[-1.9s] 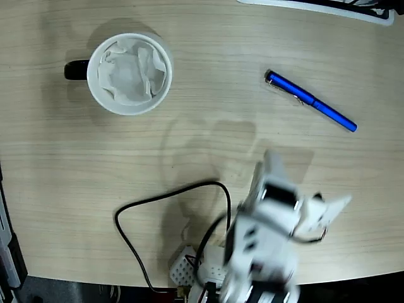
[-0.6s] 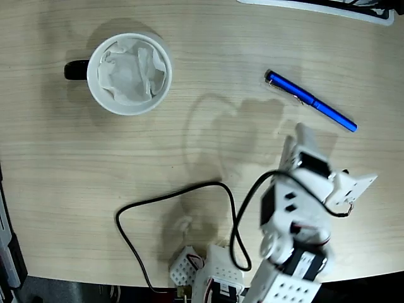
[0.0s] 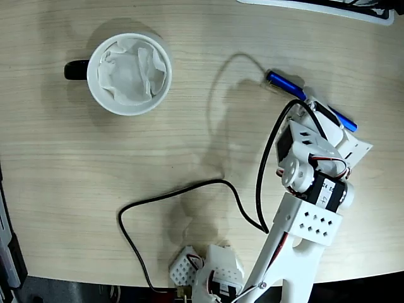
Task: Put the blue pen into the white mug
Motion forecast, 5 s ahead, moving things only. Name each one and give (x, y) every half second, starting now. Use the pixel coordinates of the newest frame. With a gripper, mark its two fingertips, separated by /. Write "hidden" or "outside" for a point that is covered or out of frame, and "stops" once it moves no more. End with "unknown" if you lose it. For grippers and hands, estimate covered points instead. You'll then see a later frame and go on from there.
blue pen: (311, 101) (311, 101) (312, 106) (317, 110) (315, 113) (264, 117) (182, 130) (141, 126) (101, 122) (102, 93) (110, 58)
white robot gripper: (307, 88)/(295, 104) (295, 86)/(285, 100) (297, 88)/(287, 99) (304, 86)/(293, 97) (302, 85)/(287, 97) (248, 98)/(229, 114) (156, 127)/(140, 146) (116, 129)/(104, 148) (76, 131)/(68, 150) (92, 120)/(81, 135) (119, 106)/(103, 117)

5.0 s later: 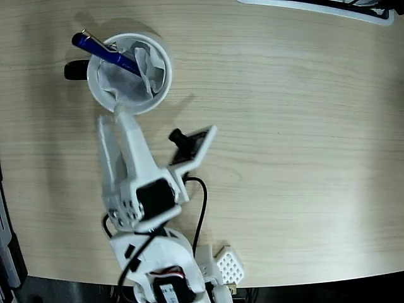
white robot gripper: (119, 106)/(103, 117) (207, 135)/(205, 141) (226, 172)/(223, 176) (224, 186)/(222, 190) stops

